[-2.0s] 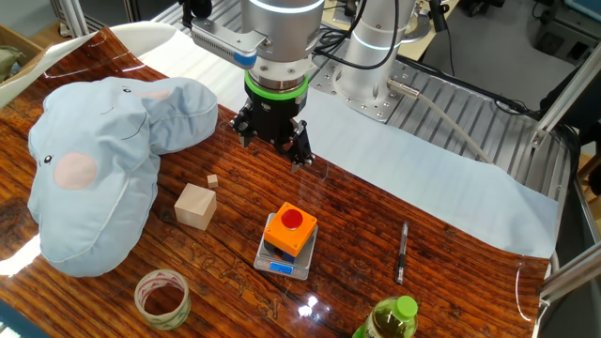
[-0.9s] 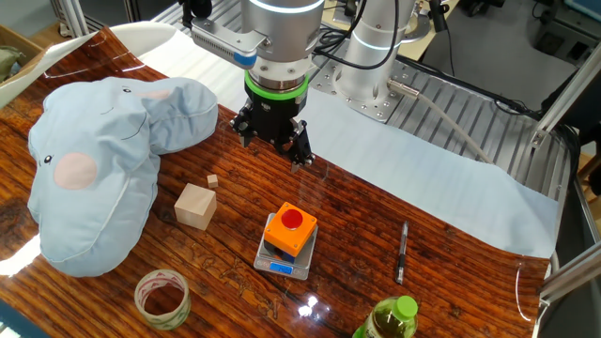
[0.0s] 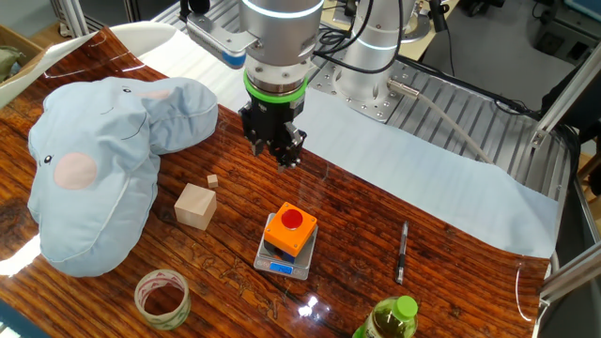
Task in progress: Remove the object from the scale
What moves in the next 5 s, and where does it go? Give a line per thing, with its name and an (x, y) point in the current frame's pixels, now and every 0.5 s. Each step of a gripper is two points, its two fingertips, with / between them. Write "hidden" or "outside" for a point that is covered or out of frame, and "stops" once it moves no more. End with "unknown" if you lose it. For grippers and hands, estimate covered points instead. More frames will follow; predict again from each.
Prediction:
gripper: (282, 170)/(259, 152) (275, 166)/(266, 158) (274, 152)/(274, 152) (273, 145)/(273, 145) (273, 145)/(273, 145) (274, 145)/(274, 145) (283, 155)/(283, 155) (287, 174)/(287, 174) (296, 194)/(296, 194) (295, 208)/(295, 208) (294, 218)/(294, 218)

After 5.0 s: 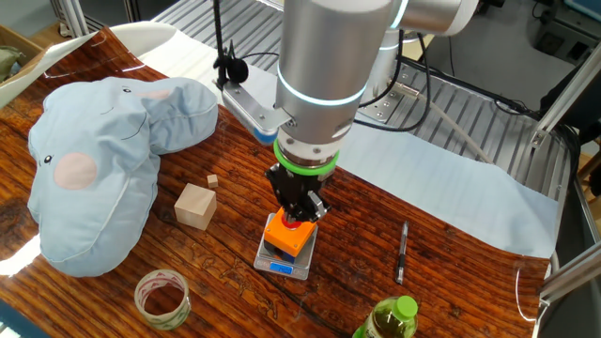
gripper: (293, 221)/(293, 221) (294, 223)/(294, 223) (301, 233)/(288, 218) (300, 233)/(287, 218) (302, 225)/(289, 210) (296, 228)/(283, 214) (301, 230)/(281, 208) (301, 233)/(283, 213) (300, 230)/(287, 216) stops

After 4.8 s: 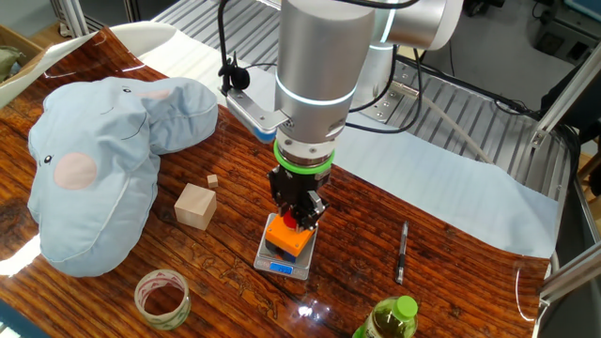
orange box with red button: (291, 233) (302, 231) (314, 222) (320, 217) (315, 216) (296, 207) (285, 194) (274, 181) (269, 176) stops
gripper: (300, 230)/(288, 217) (313, 226)/(301, 212) (330, 218)/(318, 204) (331, 214)/(319, 202) (329, 214)/(316, 201) (305, 199)/(291, 187) (290, 180)/(278, 169) (285, 170)/(271, 160) (274, 169)/(261, 159) stops

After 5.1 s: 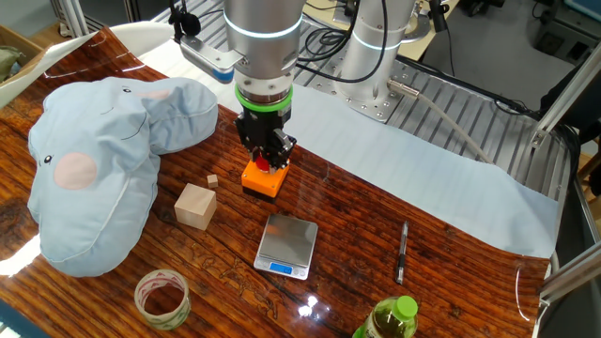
orange box with red button: (265, 177) (266, 176) (267, 175) (262, 173) (253, 171) (250, 169) (248, 173) stops
gripper: (272, 171)/(259, 161) (272, 171)/(259, 161) (271, 172)/(260, 160) (273, 159)/(261, 148) (264, 159)/(252, 150) (255, 164)/(243, 155) (254, 167)/(242, 158) (253, 166)/(241, 157) (252, 168)/(240, 159) (254, 169)/(239, 156) (263, 160)/(240, 140)

